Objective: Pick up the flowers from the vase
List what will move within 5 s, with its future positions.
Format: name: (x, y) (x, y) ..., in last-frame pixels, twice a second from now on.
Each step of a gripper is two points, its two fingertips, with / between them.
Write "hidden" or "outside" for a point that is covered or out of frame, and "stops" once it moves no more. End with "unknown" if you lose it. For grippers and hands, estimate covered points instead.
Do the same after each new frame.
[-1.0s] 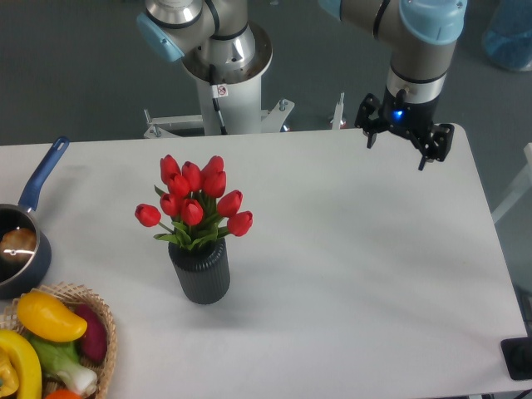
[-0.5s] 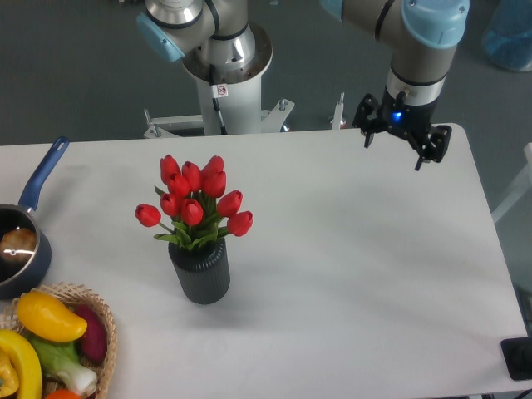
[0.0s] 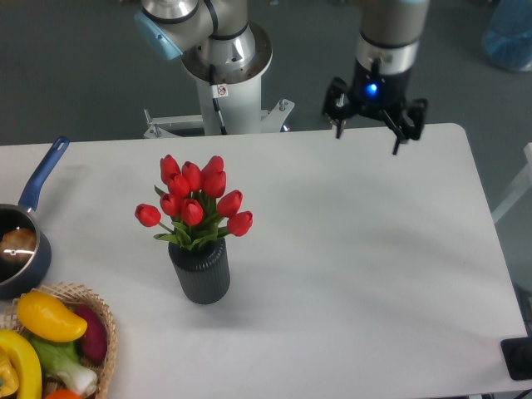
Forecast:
red tulip bouquet: (195, 208) (195, 208) (195, 208) (195, 208) (195, 208) (195, 208) (195, 208) (196, 209) (203, 215) (208, 213) (215, 197)
gripper: (395, 151)/(343, 137) (336, 124)/(278, 114) (266, 146)/(207, 133) (236, 173)/(178, 159) (240, 191)/(184, 181) (235, 187)/(176, 177) (204, 186)/(145, 174) (201, 195)/(154, 186) (193, 200)/(189, 199) (191, 198)/(191, 198) (187, 182)/(187, 182)

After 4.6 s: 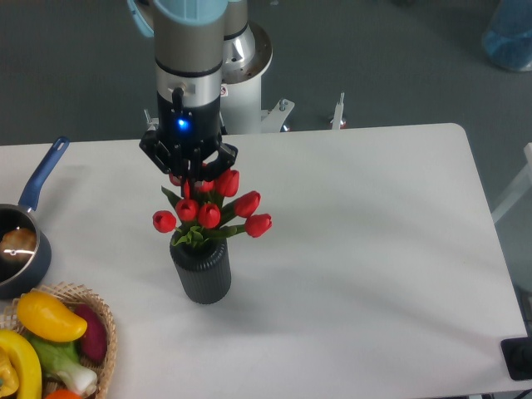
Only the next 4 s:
red tulip bouquet: (209, 212) (216, 193) (224, 173) (232, 153) (241, 131) (250, 116) (318, 115) (378, 131) (399, 144)
gripper: (190, 195)/(190, 195) (188, 180)/(188, 180) (200, 160)/(200, 160) (211, 130)/(211, 130) (217, 104)/(217, 104) (221, 90)/(221, 90) (297, 82)/(297, 82) (366, 116)/(366, 116) (386, 129)/(386, 129)

